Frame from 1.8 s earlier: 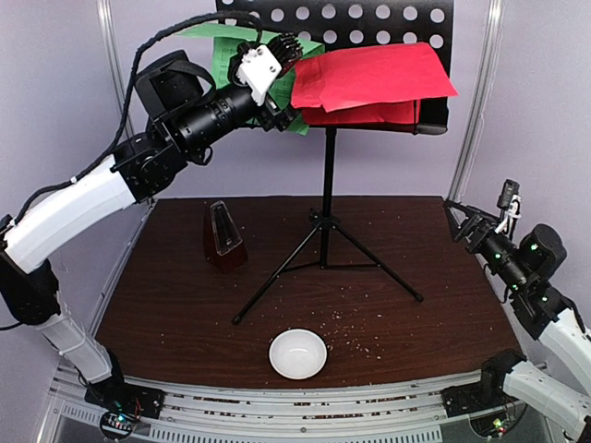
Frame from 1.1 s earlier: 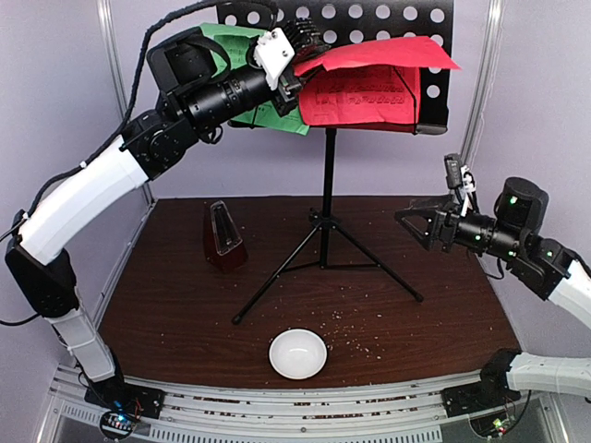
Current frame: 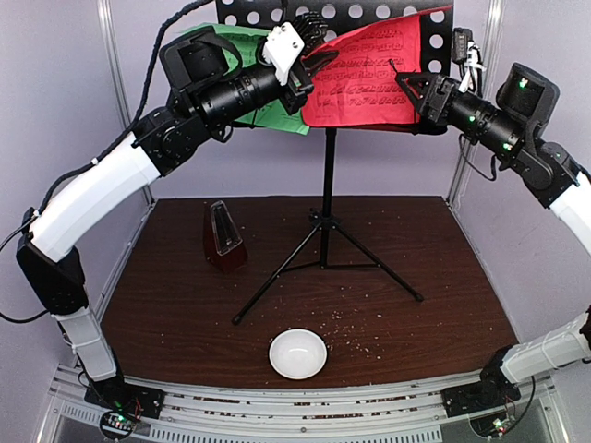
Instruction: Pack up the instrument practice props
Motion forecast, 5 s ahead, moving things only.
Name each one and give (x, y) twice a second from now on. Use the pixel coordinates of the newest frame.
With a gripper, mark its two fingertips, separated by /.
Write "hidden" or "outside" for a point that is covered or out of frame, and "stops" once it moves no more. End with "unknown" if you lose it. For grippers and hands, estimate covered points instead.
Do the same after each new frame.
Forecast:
red sheet music: (365, 73) (365, 75) (367, 75) (366, 79) (349, 87) (327, 119) (305, 226) (320, 240) (326, 242) (329, 240) (337, 233)
left gripper: (338, 52)/(321, 48) (331, 58)/(320, 53) (332, 55)/(325, 51) (333, 60)/(329, 58) (311, 78)/(307, 75) (286, 114)/(283, 112) (282, 177)/(279, 174) (294, 211)/(292, 208) (300, 218)/(298, 215) stops
right gripper: (395, 78)/(401, 73) (391, 73)/(395, 68) (393, 72)/(396, 68) (399, 72)/(402, 68) (402, 71)/(405, 67) (403, 72)/(407, 68) (398, 79)/(407, 74) (406, 118)/(428, 110) (395, 219)/(406, 194) (368, 241)/(386, 211) (360, 227)/(370, 216)

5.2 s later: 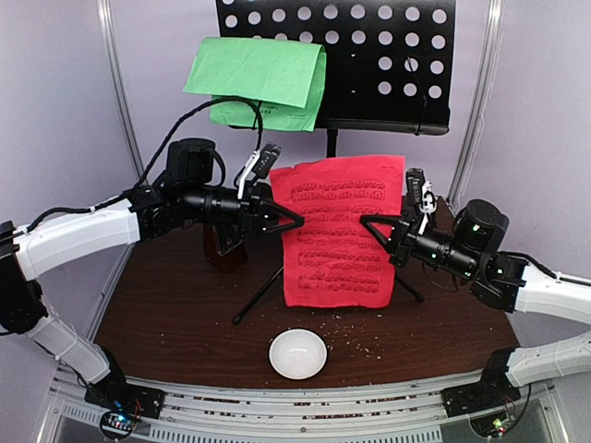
red sheet music: (340, 231) (416, 246) (420, 248) (419, 253) (423, 255) (424, 256) stops
green sheet music: (260, 83) (260, 83) (260, 83) (260, 83) (260, 83) (260, 83) (260, 83) (260, 83) (254, 84) (222, 88) (221, 88)
black tripod music stand: (331, 148) (331, 148) (331, 148) (331, 148) (331, 148) (331, 148) (331, 148) (331, 148) (326, 149) (295, 150) (290, 149)
left gripper: (304, 221)/(301, 219) (268, 206)/(257, 193) (248, 208)/(233, 197) (233, 206)/(216, 196) (216, 193)/(198, 187) (234, 213)/(219, 205) (278, 262)/(264, 253) (301, 255)/(287, 246) (302, 250)/(295, 246) (282, 251)/(276, 246) (281, 244)/(274, 240)
right gripper: (361, 219)/(365, 217) (434, 237)/(437, 234) (437, 244)/(441, 241) (438, 243)/(446, 232) (459, 225)/(467, 206) (409, 218)/(432, 224) (408, 222)/(431, 226) (422, 224)/(445, 228) (425, 225)/(447, 230) stops

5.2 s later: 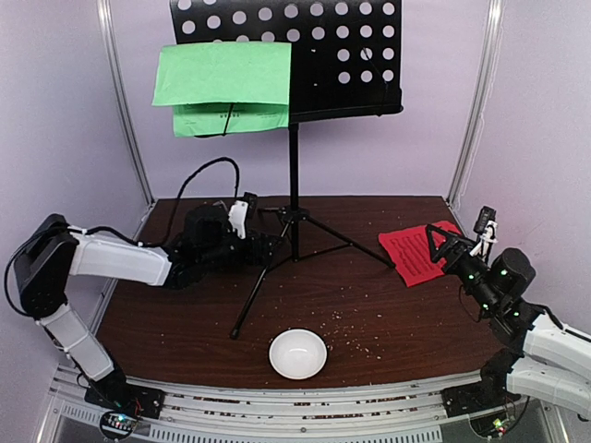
green sheet music: (225, 88) (225, 88) (225, 88) (225, 88) (225, 87) (226, 85) (227, 84) (227, 84) (221, 87) (171, 132) (115, 191)
left gripper: (284, 241)/(276, 236) (212, 190)/(192, 183) (198, 143)/(178, 137) (197, 126)/(183, 123) (190, 123)/(187, 120) (189, 123)/(187, 121) (190, 127)/(188, 124) (190, 130)/(188, 127) (181, 127)/(179, 124) (127, 125)/(125, 122) (87, 138)/(85, 135)
right gripper: (428, 226)/(450, 232) (397, 224)/(419, 220) (342, 220)/(364, 208) (278, 189)/(302, 176) (224, 148)/(248, 140) (218, 106)/(240, 103) (222, 93)/(237, 91) (224, 93)/(232, 92) (227, 93)/(232, 91) (228, 85)/(233, 83) (227, 91)/(239, 88)

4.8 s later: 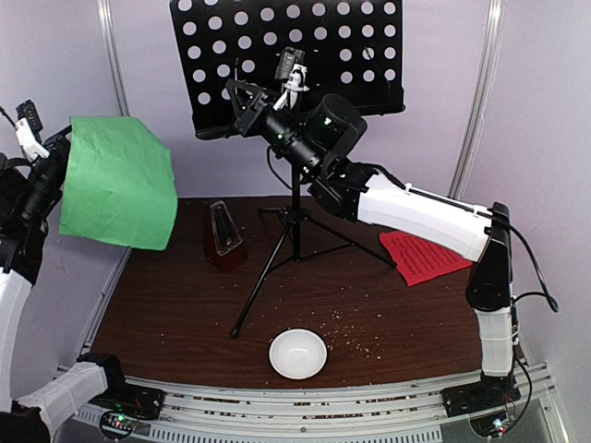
green sheet music: (118, 184) (111, 199) (160, 234) (206, 242) (235, 231) (259, 218) (286, 214) (321, 215) (424, 236) (460, 228) (444, 265)
left gripper: (76, 127)/(74, 125) (100, 150)/(97, 147) (139, 172)/(136, 169) (194, 183)/(192, 180) (219, 170)/(217, 168) (234, 152)/(231, 149) (239, 155)/(233, 145) (239, 173)/(229, 147) (225, 190)/(208, 171) (224, 210)/(206, 196) (225, 231)/(203, 222)
right gripper: (227, 84)/(233, 81) (226, 99)/(246, 95) (269, 132)/(300, 126) (301, 196)/(314, 187) (313, 226)/(323, 216) (320, 244)/(334, 233) (335, 237)/(340, 234) (357, 220)/(361, 218) (441, 225)/(444, 221) (436, 212)/(440, 209) (397, 241)/(400, 235)

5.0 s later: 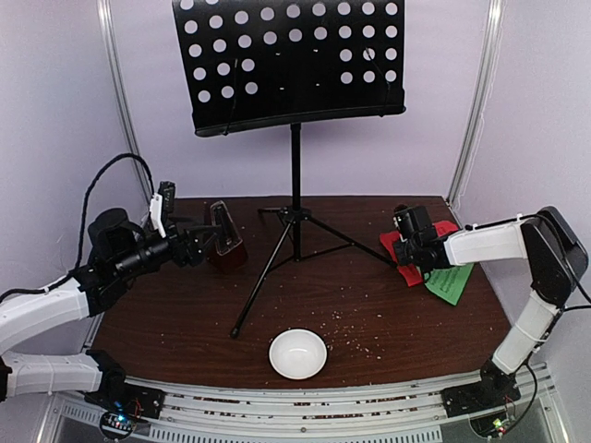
green sheet music: (445, 266) (428, 258) stops
black tripod music stand: (295, 149) (295, 149) (295, 149) (295, 149) (277, 152) (281, 153) (296, 156) stops
left gripper: (223, 229)/(200, 221) (252, 252)/(235, 244) (275, 237)/(259, 229) (283, 247)/(272, 240) (273, 255)/(265, 250) (280, 255)/(272, 250) (296, 256)/(285, 250) (276, 230)/(259, 219) (285, 224)/(272, 214) (291, 221)/(281, 212) (292, 220)/(287, 214)
right gripper: (395, 242)/(399, 237) (413, 227)/(416, 206) (406, 224)/(425, 223) (414, 210)/(433, 211) (418, 212)/(437, 213) (419, 216)/(439, 217) (423, 217)/(443, 219) stops

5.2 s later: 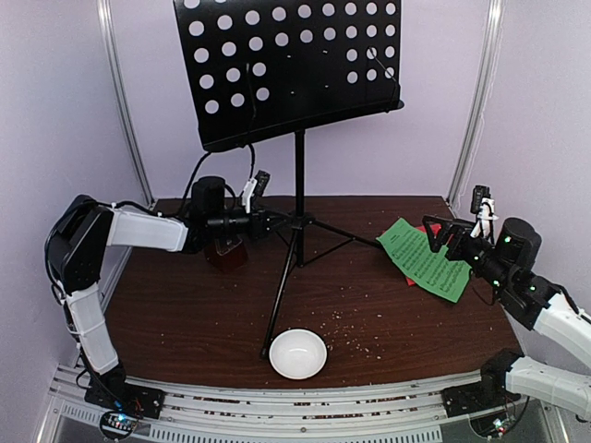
left gripper: (293, 220)/(289, 215) (285, 218)/(282, 213) (285, 215)/(275, 207) (288, 224)/(278, 215) (289, 225)/(282, 217) (289, 224)/(285, 219) (287, 226)/(283, 221) (283, 215)/(271, 203) (288, 230)/(280, 218) (291, 230)/(283, 220) (294, 227)/(290, 222)

